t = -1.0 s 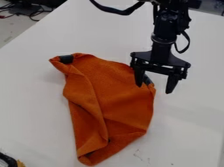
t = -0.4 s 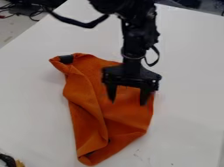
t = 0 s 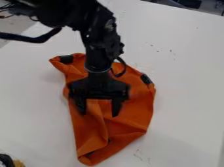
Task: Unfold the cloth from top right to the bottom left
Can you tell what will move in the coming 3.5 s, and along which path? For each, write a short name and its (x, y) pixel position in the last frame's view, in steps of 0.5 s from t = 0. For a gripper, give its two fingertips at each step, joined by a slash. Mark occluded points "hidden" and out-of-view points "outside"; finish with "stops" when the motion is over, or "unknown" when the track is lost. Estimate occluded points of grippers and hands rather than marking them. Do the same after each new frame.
orange cloth: (105, 102) (105, 102) (105, 102) (100, 104) (91, 107) (86, 108) (87, 107) (89, 107)
black robot gripper: (83, 115)/(114, 117) (85, 116)/(106, 117) (87, 117)/(98, 117) (68, 123)/(76, 123) (37, 132)/(44, 133) (25, 138)/(32, 139) (31, 135)/(46, 136) (33, 118)/(63, 120)

